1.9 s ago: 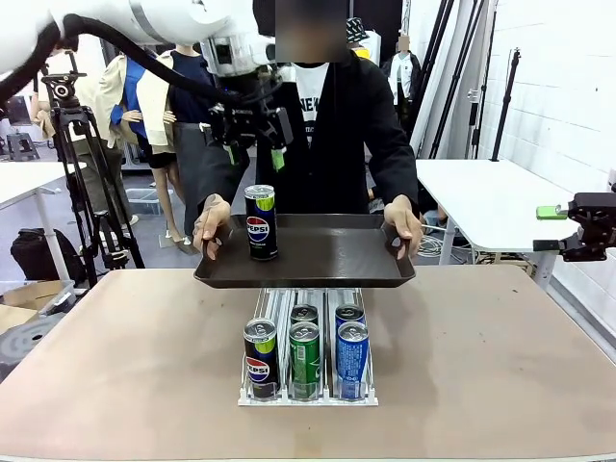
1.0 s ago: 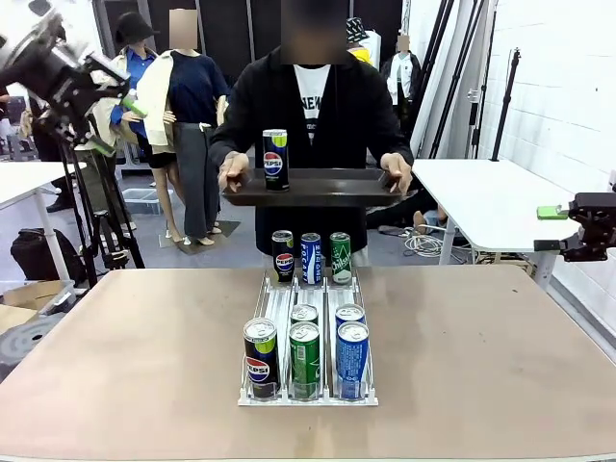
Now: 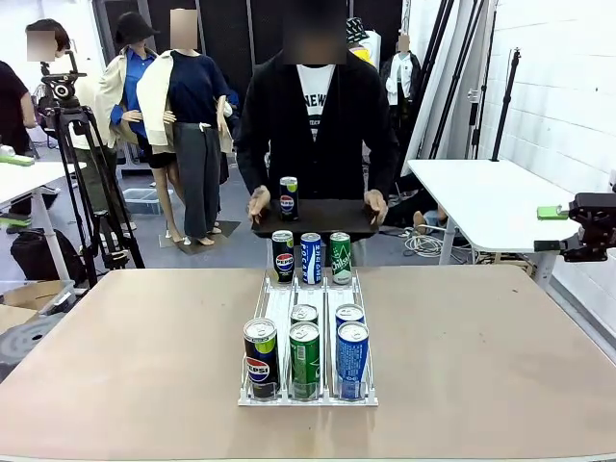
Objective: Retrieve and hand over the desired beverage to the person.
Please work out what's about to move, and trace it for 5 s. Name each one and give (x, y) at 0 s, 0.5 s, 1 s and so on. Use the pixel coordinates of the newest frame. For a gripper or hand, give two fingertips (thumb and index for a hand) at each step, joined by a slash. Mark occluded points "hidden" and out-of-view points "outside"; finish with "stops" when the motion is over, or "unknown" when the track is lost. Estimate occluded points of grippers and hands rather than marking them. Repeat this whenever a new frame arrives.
dark serving tray: (316, 218) (312, 240) (311, 239) (310, 238) (309, 236) stops
black Pepsi can: (289, 198) (287, 220) (285, 220) (284, 220) (283, 218) stops
green Chilsung can: (341, 258) (341, 258) (341, 258) (341, 258) (343, 232) (347, 178) (349, 136) (349, 138) (349, 141) (349, 151) (350, 161)
hand on the left: (255, 212)/(250, 220) (252, 232)/(247, 237) (251, 232)/(246, 237) (250, 233)/(246, 238) (249, 232)/(244, 237) stops
hand on the right: (376, 209)/(380, 221) (381, 228)/(389, 243) (359, 236)/(372, 251) (337, 243)/(356, 260) (333, 227)/(355, 238) (334, 177)/(359, 179) (335, 136)/(360, 131) (334, 138)/(359, 133) (333, 141)/(359, 136) (334, 150)/(360, 146) (335, 159)/(360, 156)
robot's left gripper: (34, 166)/(33, 218) (19, 183)/(18, 233) (21, 180)/(20, 231) (21, 181)/(20, 231) (33, 205)/(33, 253) (42, 246)/(41, 293) (51, 259)/(49, 305) stops

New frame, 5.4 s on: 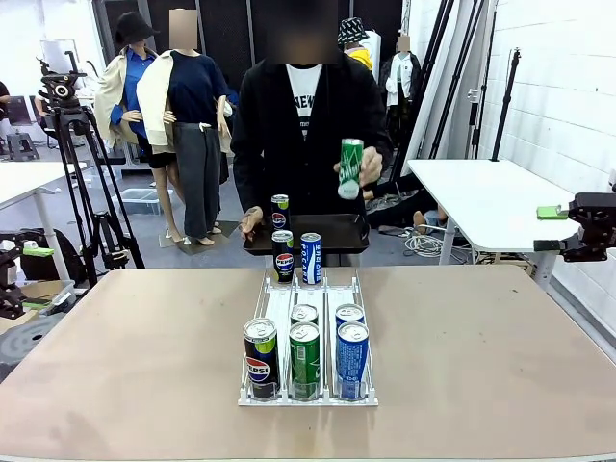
green Chilsung can: (350, 168) (346, 244) (341, 258) stops
hand on the left: (245, 230)/(241, 236) (244, 230)/(241, 236) (244, 230)/(241, 236) (244, 229)/(241, 235) (241, 226)/(238, 233) (238, 224)/(235, 231) (238, 224)/(234, 232) (246, 220)/(242, 225) stops
hand on the right: (336, 167)/(361, 164) (333, 242)/(358, 245) (329, 254)/(352, 260) (342, 232)/(369, 250) (353, 226)/(368, 238) (362, 221)/(367, 229) (363, 221)/(368, 231) (371, 219)/(374, 229) (371, 219)/(375, 228) (372, 217)/(377, 227) outside
robot's right gripper: (534, 246)/(537, 215) (534, 246)/(537, 215) (534, 246)/(537, 215) (534, 246)/(537, 215) (534, 246)/(537, 215) (534, 246)/(537, 215) (523, 246)/(527, 215) (479, 239)/(477, 209) (432, 247)/(419, 220) (397, 258)/(372, 239) (374, 251)/(341, 242)

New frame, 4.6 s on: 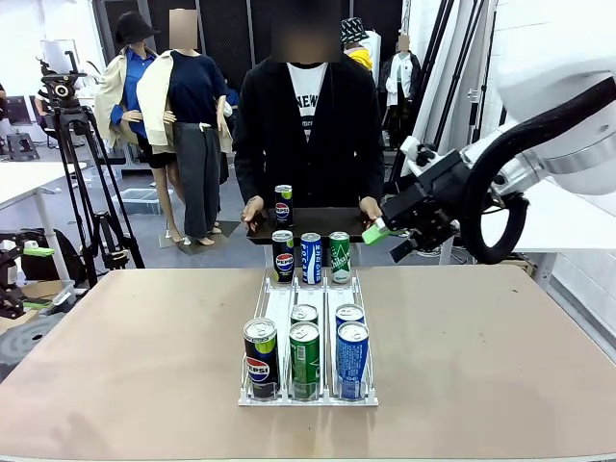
robot's right gripper: (391, 258)/(364, 241) (370, 253)/(336, 246) (348, 282)/(309, 290) (336, 294)/(295, 308) (332, 302)/(292, 318) (325, 313)/(285, 334) (328, 317)/(287, 339) (321, 323)/(280, 345) (325, 327)/(284, 349) (325, 331)/(285, 351) (320, 336)/(289, 352)

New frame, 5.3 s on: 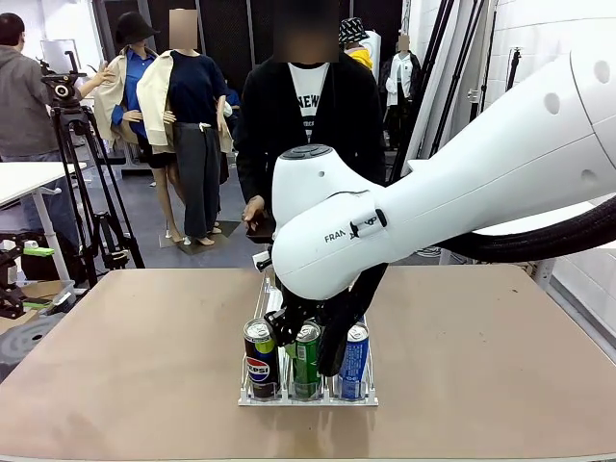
dark serving tray: (310, 225) (310, 225) (310, 225) (310, 225) (311, 225) (311, 225) (311, 225) (311, 225) (311, 225) (312, 221) (313, 211)
black Pepsi can: (285, 206) (285, 206) (285, 206) (285, 206) (285, 206) (285, 206) (285, 206) (285, 206) (285, 206) (285, 201) (283, 188)
green Chilsung can: (306, 361) (306, 360) (307, 359) (324, 289) (340, 219) (399, 207) (468, 208) (490, 218) stops
hand on the left: (248, 218)/(244, 223) (248, 218)/(244, 223) (248, 218)/(244, 223) (249, 218)/(244, 223) (249, 218)/(244, 223) (249, 218)/(244, 223) (248, 218)/(244, 223) (248, 218)/(244, 223) (249, 218)/(244, 223) (248, 213)/(242, 219) (245, 200)/(236, 208)
hand on the right: outside outside outside outside (373, 218)/(377, 227) (373, 218)/(377, 228) (373, 218)/(377, 228) (373, 218)/(377, 228) (374, 218)/(378, 228) (376, 212)/(382, 223) (382, 197)/(390, 212)
robot's right gripper: (316, 339)/(292, 351) (317, 339)/(292, 351) (318, 336)/(293, 348) (324, 274)/(298, 282) (345, 196)/(318, 202) (400, 168)/(374, 173) (484, 185)/(459, 190) (505, 201)/(480, 203) stops

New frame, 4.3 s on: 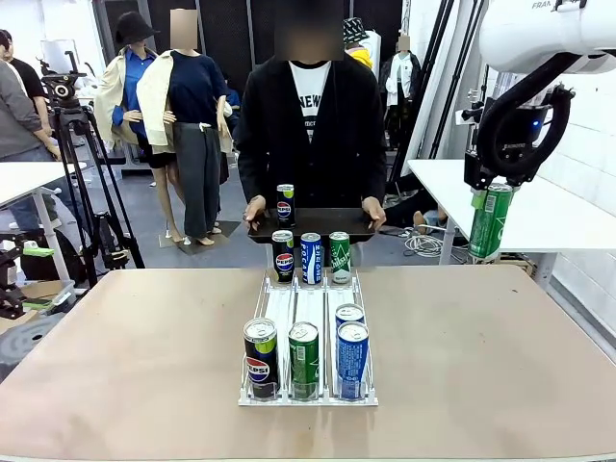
dark serving tray: (312, 225) (313, 215) (313, 205) (314, 207) (310, 237) (310, 254) (310, 259) (312, 261) stops
black Pepsi can: (286, 206) (284, 193) (281, 181) (278, 180) (271, 207) (268, 223) (267, 228) (269, 229) stops
green Chilsung can: (491, 222) (491, 222) (491, 222) (491, 222) (491, 222) (489, 220) (471, 210) (431, 190) (378, 202) (349, 221) (345, 228)
hand on the left: (249, 218)/(244, 223) (246, 205)/(238, 213) (243, 192)/(232, 202) (237, 191)/(223, 207) (221, 219)/(208, 236) (212, 236)/(201, 252) (209, 241)/(201, 256) (210, 244)/(203, 258) stops
hand on the right: (374, 218)/(378, 228) (380, 203)/(386, 216) (385, 189)/(395, 204) (393, 189)/(404, 206) (402, 214)/(417, 234) (409, 233)/(419, 251) (415, 242)/(420, 257) (419, 246)/(424, 259) (421, 249)/(426, 263) stops
robot's right gripper: (504, 204)/(478, 207) (504, 204)/(478, 207) (504, 204)/(478, 207) (504, 204)/(478, 207) (504, 204)/(478, 207) (504, 204)/(478, 207) (487, 187)/(462, 190) (446, 165)/(422, 171) (392, 181)/(369, 188) (356, 199)/(334, 205) (350, 210)/(329, 216)

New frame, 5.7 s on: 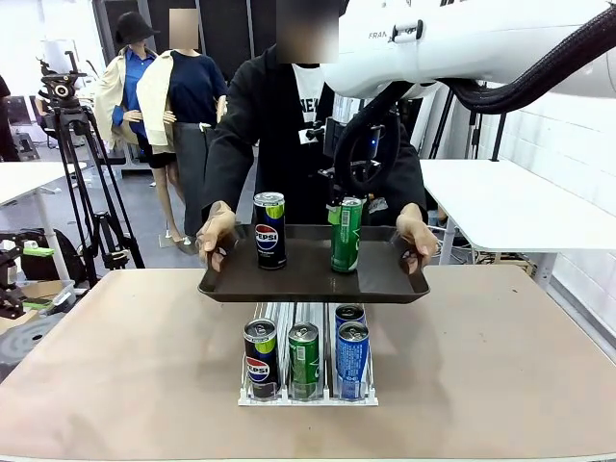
dark serving tray: (314, 264) (315, 264) (315, 264) (312, 263) (310, 262) (309, 260) (308, 260) (309, 255) (317, 212) (360, 190) (413, 174)
black Pepsi can: (270, 230) (271, 231) (271, 231) (269, 230) (267, 229) (267, 229) (267, 228) (267, 224) (280, 180) (332, 163) (393, 154)
green Chilsung can: (346, 235) (347, 236) (346, 237) (344, 235) (342, 234) (340, 233) (340, 233) (340, 228) (347, 186) (380, 166) (418, 153)
hand on the left: (209, 247)/(202, 261) (210, 247)/(203, 261) (210, 247)/(203, 261) (207, 247)/(201, 260) (206, 246)/(199, 259) (205, 245)/(198, 259) (205, 244)/(198, 258) (206, 240)/(199, 253) (225, 194)/(216, 208) (293, 171)/(285, 183) (371, 156)/(366, 165)
hand on the right: (423, 250)/(428, 263) (423, 251)/(428, 264) (423, 250)/(428, 263) (421, 249)/(426, 262) (419, 248)/(424, 261) (417, 247)/(423, 260) (417, 246)/(422, 260) (415, 242)/(421, 256) (412, 197)/(419, 214) (419, 181)/(424, 195) (428, 173)/(431, 184)
robot's right gripper: (355, 216)/(335, 221) (357, 215)/(335, 221) (362, 203)/(330, 213) (371, 181)/(338, 192) (371, 181)/(338, 192) (371, 181)/(338, 192) (371, 181)/(338, 192) (392, 159)/(356, 160) (451, 173)/(414, 160) (495, 212)/(465, 179) (554, 234)/(531, 195)

